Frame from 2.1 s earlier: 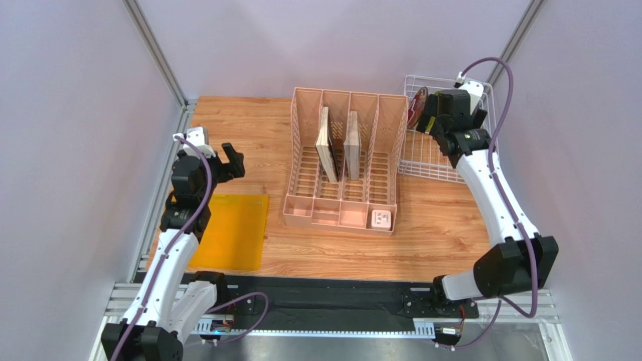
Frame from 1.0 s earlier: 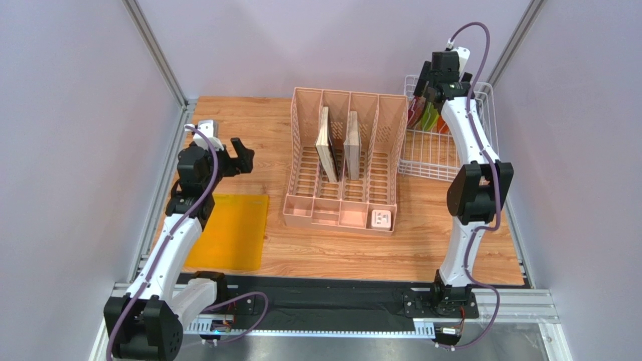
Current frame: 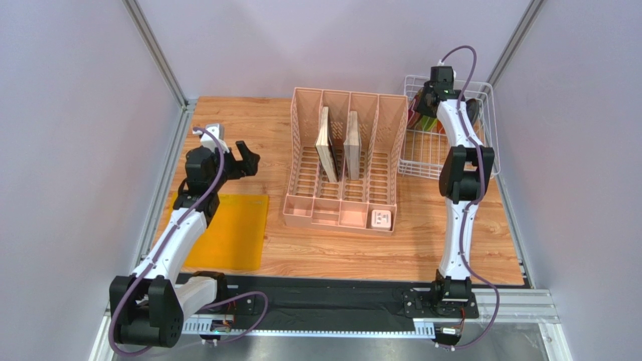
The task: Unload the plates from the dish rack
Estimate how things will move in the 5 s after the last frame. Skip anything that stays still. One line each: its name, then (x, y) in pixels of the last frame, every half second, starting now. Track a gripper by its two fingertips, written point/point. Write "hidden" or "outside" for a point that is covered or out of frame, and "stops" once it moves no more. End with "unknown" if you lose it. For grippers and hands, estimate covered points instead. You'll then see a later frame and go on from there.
red floral plate: (416, 108) (416, 109) (418, 107) (431, 97) (450, 99) (424, 157) (387, 197) (361, 194) (352, 189) (357, 186) (359, 191)
robot's left gripper: (234, 158)/(258, 156) (233, 157)/(257, 154) (233, 158)/(257, 155) (233, 157)/(257, 154) (233, 152)/(257, 151) (245, 158)/(267, 160) (267, 183)/(286, 187) (292, 182)/(307, 187) (334, 185)/(346, 191) (341, 176)/(341, 176) (339, 176)/(339, 176)
robot's right gripper: (421, 111)/(428, 113) (423, 112)/(425, 113) (426, 109)/(429, 109) (450, 86)/(453, 86) (464, 101)/(467, 102) (432, 164)/(435, 165) (397, 203)/(400, 203) (370, 199)/(372, 199) (363, 194)/(365, 194) stops

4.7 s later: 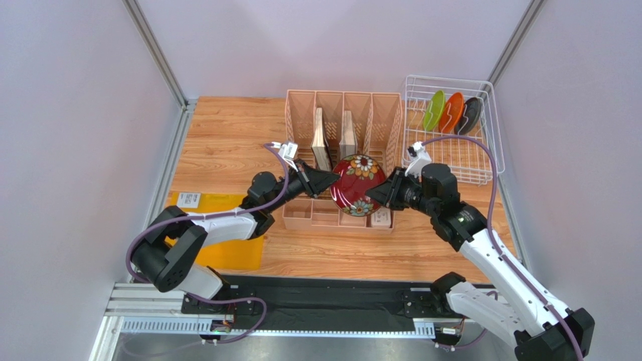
red floral plate: (358, 185) (359, 196) (350, 198) (315, 185) (271, 174) (244, 164) (244, 147) stops
robot's left gripper: (340, 175)/(340, 175) (340, 178)/(340, 178) (339, 188)/(339, 188) (298, 174)/(298, 174) (248, 171)/(248, 171) (223, 167)/(223, 167) (222, 143)/(222, 143) (225, 151)/(225, 151) (224, 149)/(225, 147) (224, 158)/(228, 153) (222, 159)/(229, 152)
robot's right gripper: (366, 193)/(369, 193) (360, 194)/(373, 195) (361, 189)/(381, 191) (390, 170)/(419, 173) (401, 164)/(432, 169) (397, 156)/(427, 162) (423, 124)/(448, 139) (430, 99)/(453, 112) (430, 95)/(453, 104) (431, 104)/(450, 110) (441, 110)/(443, 111)

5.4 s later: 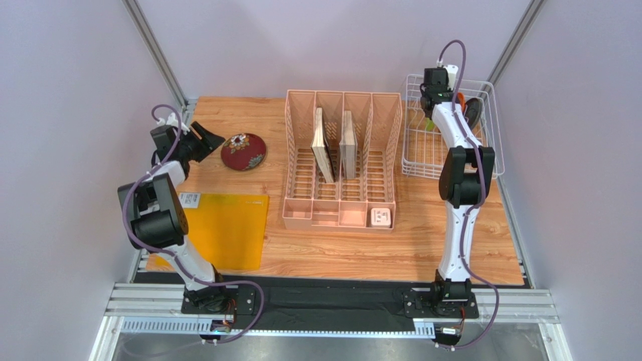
lime green plate: (433, 110) hidden (435, 139) (385, 182) (358, 196) (350, 195) (329, 185) (262, 156) (232, 151) (240, 145) (242, 140)
robot's left gripper: (214, 147)/(224, 139) (228, 143)/(239, 137) (270, 158)/(282, 159) (302, 183)/(312, 186) (326, 191)/(335, 194) (341, 187)/(341, 187) (323, 178)/(323, 178) (241, 155)/(241, 155) (218, 156)/(218, 156) (225, 141)/(225, 141) (229, 140)/(230, 140)
robot's right gripper: (440, 111)/(442, 111) (452, 103)/(455, 104) (447, 147)/(449, 148) (391, 197)/(393, 198) (371, 198)/(372, 198) (366, 196)/(367, 197) (379, 180)/(402, 185) (396, 171)/(425, 178) (396, 169)/(424, 176) (390, 162)/(418, 169) (412, 129)/(439, 141)

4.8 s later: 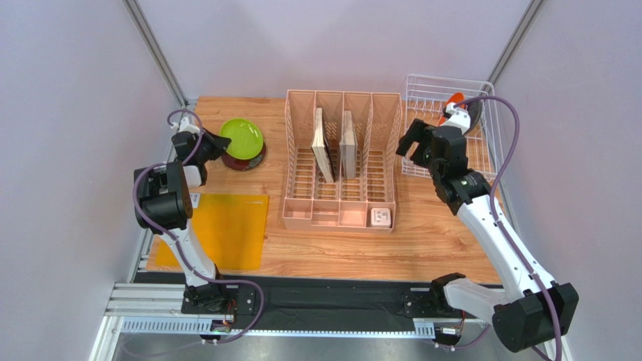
orange plate: (451, 112) (451, 112) (451, 112) (451, 112) (449, 112) (446, 112) hidden (444, 132) (395, 175) (353, 194) (346, 191)
robot's left gripper: (229, 139)/(229, 139) (230, 146)/(235, 142) (225, 159)/(237, 147) (221, 145)/(235, 135) (236, 146)/(250, 139) (252, 150)/(266, 145) (256, 150)/(271, 147) (266, 150)/(281, 150) (283, 177)/(297, 181) (312, 193)/(326, 198) (329, 190)/(329, 190)
robot's right gripper: (402, 140)/(429, 150) (430, 118)/(456, 132) (440, 104)/(463, 117) (447, 98)/(470, 109) (458, 116)/(460, 117) (458, 117)/(459, 117) (471, 103)/(472, 103) (467, 139)/(468, 139) (408, 193)/(408, 193) (371, 201)/(371, 201) (362, 198)/(362, 199)

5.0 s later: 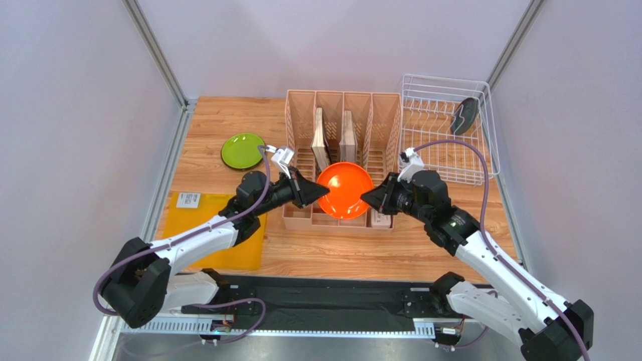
orange plate: (345, 191) (333, 187) (267, 156) (233, 149) (235, 141) (242, 140) (245, 145) stops
robot's left gripper: (329, 189)/(329, 189) (316, 186)/(316, 186) (253, 163)/(253, 163) (213, 151)/(213, 151) (222, 143)/(222, 143) (231, 144)/(231, 144) (233, 155)/(238, 151) (228, 162)/(241, 153) (228, 156)/(243, 149) (237, 155)/(251, 150) (237, 154)/(252, 149)
robot's right gripper: (362, 198)/(362, 198) (364, 186)/(386, 187) (401, 159)/(433, 166) (393, 153)/(425, 159) (403, 143)/(435, 152) (415, 132)/(446, 143) (441, 119)/(471, 135) (455, 110)/(482, 126) (465, 103)/(485, 115) (464, 110)/(480, 117) (473, 120)/(475, 121)

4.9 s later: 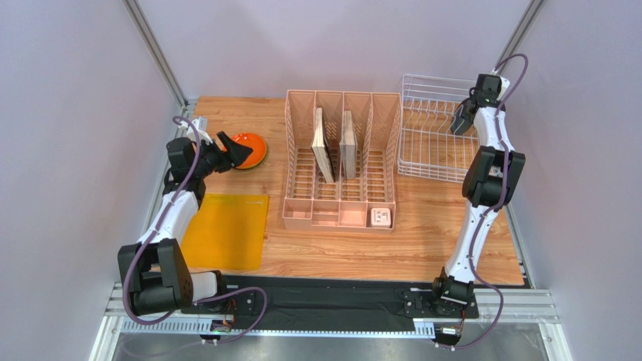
dark teal plate: (463, 116) (463, 116) (463, 109) (458, 105) (422, 141) (366, 182) (330, 187) (317, 182) (313, 183) (273, 167) (242, 154)
robot's left gripper: (237, 154)/(252, 149) (237, 156)/(252, 151) (238, 157)/(252, 152) (241, 156)/(255, 151) (255, 158)/(269, 159) (279, 164)/(292, 168) (293, 172)/(306, 176) (303, 177)/(305, 178) (303, 177)/(303, 177) (274, 169)/(274, 169) (224, 157)/(224, 157)
robot's right gripper: (471, 118)/(478, 122) (472, 120)/(474, 121) (477, 108)/(480, 109) (478, 115)/(481, 116) (437, 149)/(440, 150) (379, 192)/(382, 192) (343, 193)/(346, 192) (328, 186)/(330, 186) (318, 181)/(334, 178) (345, 165)/(371, 163) (369, 156)/(398, 157)

